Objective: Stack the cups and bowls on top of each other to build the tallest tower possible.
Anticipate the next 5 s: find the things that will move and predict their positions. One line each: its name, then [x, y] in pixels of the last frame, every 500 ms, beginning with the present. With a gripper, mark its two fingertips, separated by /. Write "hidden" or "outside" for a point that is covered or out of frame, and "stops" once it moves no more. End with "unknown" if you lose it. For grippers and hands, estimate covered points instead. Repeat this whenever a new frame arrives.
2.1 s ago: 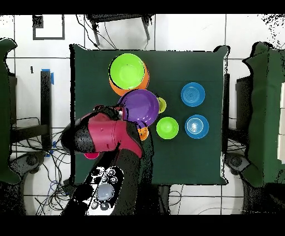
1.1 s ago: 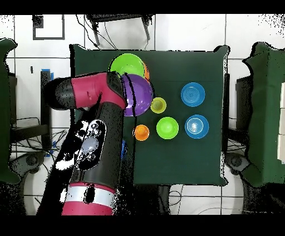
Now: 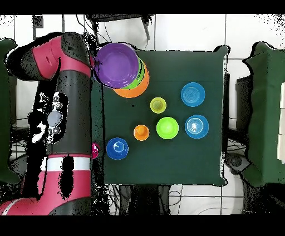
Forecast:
purple bowl: [116, 65] [116, 62] [117, 59] [117, 59] [120, 63] [126, 69] [131, 72] stops
gripper: [96, 62]/[96, 62] [97, 61]/[97, 61] [99, 59]/[99, 59] [97, 59]/[97, 59] [99, 59]/[99, 59] [106, 67]/[106, 67] [113, 70]/[113, 70] stops

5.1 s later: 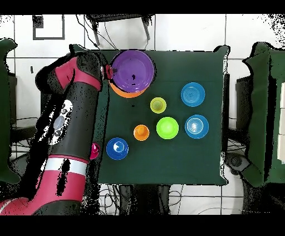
purple bowl: [133, 71] [132, 71] [130, 70] [129, 71] [127, 69] [125, 64] [123, 62] [123, 61] [123, 62] [126, 66] [130, 68]
gripper: [114, 70]/[114, 70] [114, 72]/[114, 72] [112, 71]/[112, 71] [111, 70]/[111, 70] [109, 67]/[109, 67] [106, 65]/[106, 65] [105, 64]/[105, 64] [105, 64]/[105, 64] [105, 64]/[105, 64] [108, 66]/[108, 66] [113, 69]/[113, 69]

